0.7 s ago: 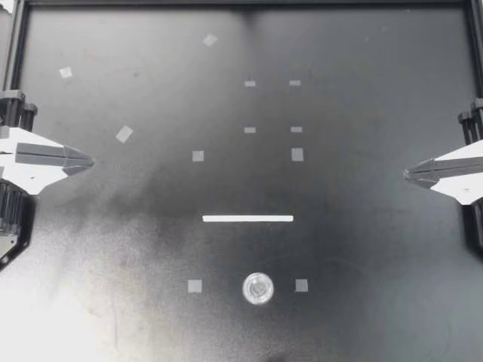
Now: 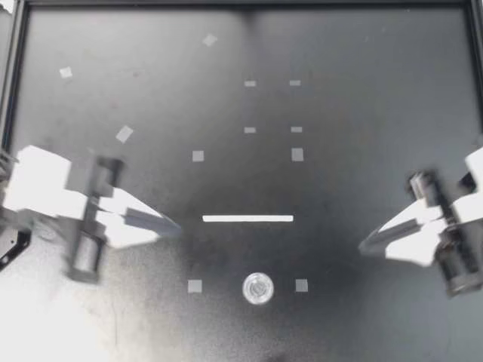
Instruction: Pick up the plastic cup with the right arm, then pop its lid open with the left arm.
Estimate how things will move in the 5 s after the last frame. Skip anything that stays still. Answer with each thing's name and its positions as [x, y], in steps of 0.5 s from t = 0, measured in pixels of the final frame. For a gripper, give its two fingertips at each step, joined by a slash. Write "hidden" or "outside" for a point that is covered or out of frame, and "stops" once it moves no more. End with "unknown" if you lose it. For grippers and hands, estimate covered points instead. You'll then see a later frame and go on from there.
clear plastic cup: [258, 288] [257, 289] [256, 290] [256, 292] [258, 295] [255, 296] [285, 280] [285, 255] [284, 251] [286, 254] [288, 258]
clear round plastic lid: [258, 289] [257, 290] [255, 290] [253, 292] [250, 296] [248, 297] [279, 281] [282, 256] [281, 250] [276, 237] [270, 220]
robot's left gripper: [175, 231]/[175, 231] [237, 281]/[237, 281] [241, 288]/[241, 288] [243, 289]/[243, 289] [244, 291]/[244, 291] [245, 291]/[245, 291] [233, 277]/[233, 280] [250, 246]/[245, 255] [257, 248]/[250, 256] [240, 230]/[233, 267] [247, 230]/[242, 286]
robot's right gripper: [370, 250]/[367, 241] [295, 310]/[290, 267] [279, 313]/[276, 271] [266, 317]/[264, 275] [266, 317]/[264, 275] [261, 311]/[260, 284] [287, 299]/[283, 275] [299, 269]/[293, 239] [282, 267]/[277, 239] [285, 270]/[280, 244] [294, 278]/[285, 249]

